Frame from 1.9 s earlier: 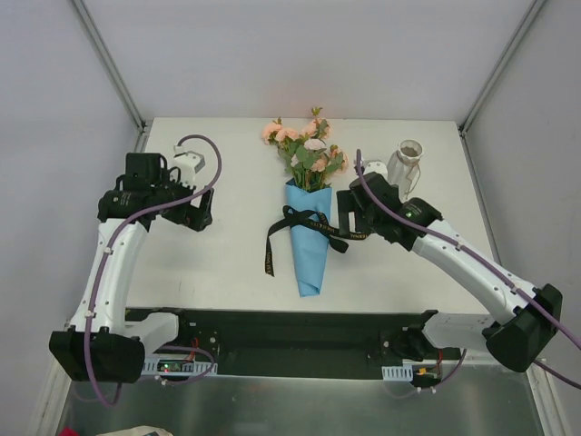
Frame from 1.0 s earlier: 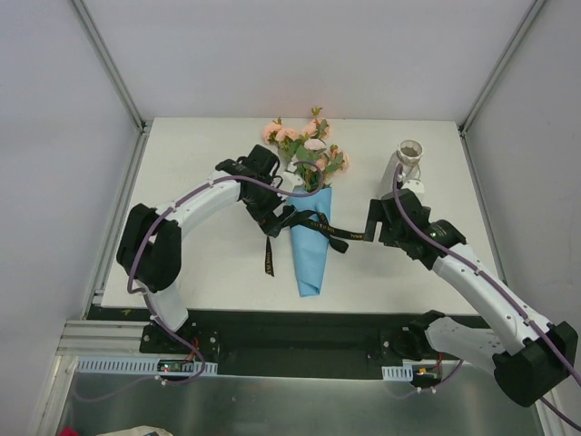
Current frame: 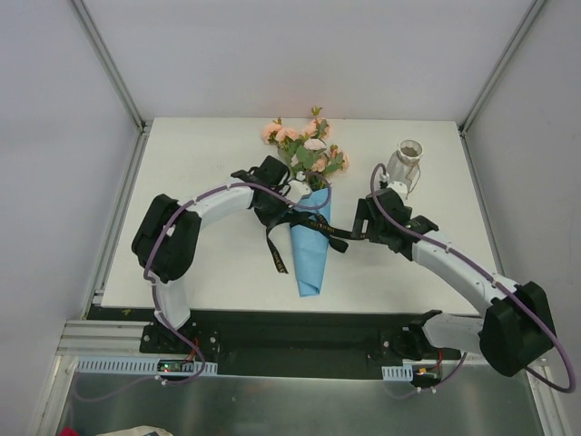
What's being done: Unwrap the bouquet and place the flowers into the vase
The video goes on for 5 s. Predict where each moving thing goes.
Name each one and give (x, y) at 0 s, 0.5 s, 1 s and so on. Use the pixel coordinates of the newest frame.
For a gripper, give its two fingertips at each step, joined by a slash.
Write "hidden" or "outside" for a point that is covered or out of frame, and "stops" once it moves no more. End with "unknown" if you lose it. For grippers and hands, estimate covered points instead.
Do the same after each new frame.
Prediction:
black ribbon with gold lettering: (309, 231) (304, 228) (299, 225) (298, 223) (297, 223) (297, 224) (297, 225) (295, 223) (293, 226) (295, 237) (298, 236)
robot's left gripper: (273, 223)/(274, 224) (266, 211)/(267, 213) (259, 212)/(260, 213) (258, 213)/(259, 214) (257, 212)/(257, 213) (256, 211)/(256, 213) (255, 211)/(256, 212) (253, 210)/(254, 211) (203, 189)/(204, 190) (142, 189)/(178, 198) (160, 200)/(193, 212)
robot's right gripper: (358, 229)/(387, 234) (340, 229)/(365, 239) (334, 216)/(355, 233) (342, 226)/(354, 235) (332, 221)/(348, 234) (323, 219)/(333, 227) (323, 228)/(328, 232) (329, 223)/(329, 224) (364, 208)/(364, 208) (404, 218)/(433, 236) (313, 269)/(340, 247)

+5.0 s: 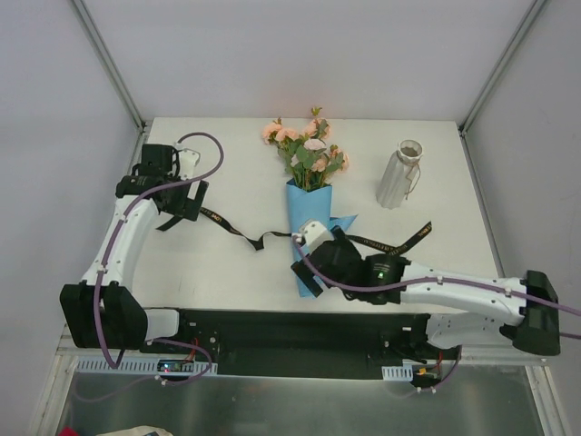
blue wrapping paper: (312, 233) (312, 233) (312, 233) (312, 233) (312, 233) (310, 228) (307, 228) (307, 228) (308, 229) (292, 218) (303, 223)
robot's left gripper: (161, 202)/(194, 213) (166, 214)/(198, 225) (165, 213)/(197, 225) (165, 214)/(197, 226) (166, 210)/(198, 222) (166, 207)/(199, 219) (167, 206)/(200, 218) (167, 206)/(200, 218) (167, 206)/(199, 218) (166, 203)/(199, 216) (167, 195)/(200, 209)
robot's right gripper: (310, 274)/(335, 250) (304, 293)/(317, 264) (301, 281)/(313, 255) (304, 283)/(316, 256) (304, 275)/(316, 251) (299, 260)/(317, 240) (306, 256)/(335, 239) (299, 266)/(319, 244) (290, 244)/(307, 224) (298, 219)/(328, 207) (317, 235)/(355, 236)

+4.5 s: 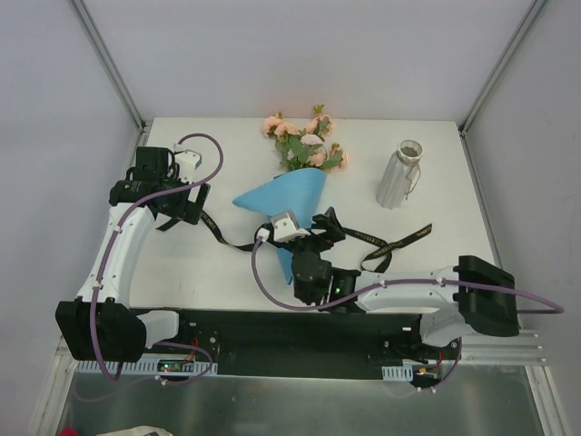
blue wrapping paper: (290, 217) (304, 224) (318, 231) (325, 233) (325, 233) (325, 233) (322, 227) (310, 232) (298, 242) stops
robot's left gripper: (166, 203)/(199, 216) (167, 194)/(200, 208) (169, 192)/(202, 206) (168, 193)/(202, 207) (167, 194)/(201, 208) (168, 196)/(201, 210) (153, 197)/(190, 208) (118, 201)/(161, 206) (109, 203)/(155, 208) (218, 199)/(242, 212) (250, 193)/(265, 200)
robot's right gripper: (299, 220)/(330, 208) (318, 236)/(355, 237) (393, 204)/(431, 219) (365, 215)/(385, 226) (358, 220)/(378, 227) (361, 221)/(364, 222) (295, 182)/(295, 182) (214, 207)/(215, 207) (201, 215)/(225, 205) (312, 176)/(339, 173) (344, 200)/(370, 197)

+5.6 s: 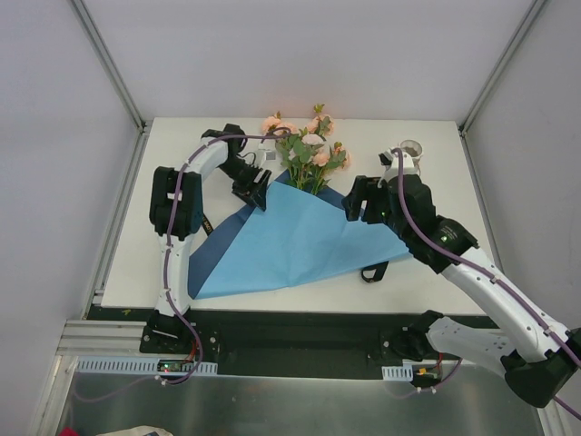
blue wrapping paper: (298, 243) (298, 243) (298, 243) (298, 243) (298, 243) (298, 243) (298, 243) (298, 243) (298, 241) (295, 243) (297, 257)
robot's left gripper: (255, 205)/(266, 209) (264, 209)/(268, 211) (261, 196)/(262, 197) (257, 195)/(266, 200) (259, 206)/(268, 210) (263, 206)/(270, 209) (263, 205)/(267, 207) (264, 204)/(265, 204) (269, 192)/(270, 193) (264, 255)/(264, 257) (271, 273)/(268, 281)
robot's right gripper: (344, 200)/(370, 198) (344, 200)/(369, 198) (343, 200)/(366, 198) (343, 200)/(366, 198) (343, 201)/(366, 199) (342, 199)/(365, 197) (341, 199)/(363, 197) (340, 199)/(361, 197) (342, 187)/(363, 186) (343, 182)/(363, 180) (317, 222)/(331, 217)

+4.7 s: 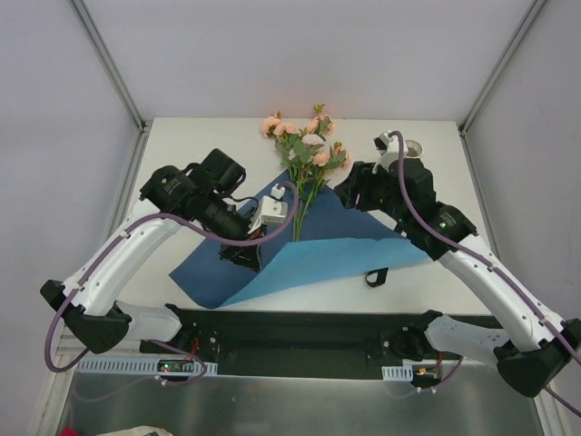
blue wrapping paper: (294, 244) (298, 263) (302, 281) (305, 291) stops
peach rose stem with bud: (318, 191) (318, 191) (318, 191) (318, 191) (318, 191) (320, 191) (322, 191) (337, 142) (397, 74) (453, 53) (480, 59)
robot's left gripper: (263, 266)/(262, 269) (271, 260)/(268, 271) (241, 210)/(251, 226) (221, 228)/(234, 239) (218, 232)/(231, 242) (214, 232)/(227, 241) (208, 231)/(221, 238) (191, 192)/(208, 200) (177, 208)/(202, 214) stops
robot's right gripper: (335, 189)/(353, 187) (318, 248)/(329, 242) (328, 244)/(349, 235) (308, 201)/(325, 198) (305, 194)/(320, 193) (311, 199)/(322, 199) (315, 199)/(317, 199) (322, 172)/(323, 172) (388, 74)/(390, 74) (464, 64)/(466, 64) (453, 84)/(454, 84)

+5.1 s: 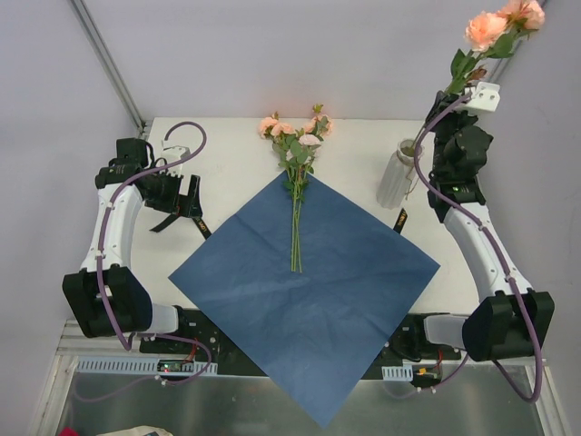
peach rose stem with bud: (470, 69) (435, 120) stops
robot's left gripper: (173, 206)/(201, 213) (173, 206)/(201, 213) (171, 207)/(200, 214) (171, 211)/(199, 218) (169, 210)/(198, 219) (168, 214)/(198, 223) stops
robot's right gripper: (441, 91)/(448, 92) (403, 116)/(425, 119) (305, 161)/(320, 157) (289, 193)/(301, 191) (287, 199)/(296, 197) (290, 194)/(292, 194) (292, 186)/(292, 186) (281, 169)/(291, 167) (295, 194)/(305, 192) (299, 193)/(307, 192) (300, 190)/(300, 190)

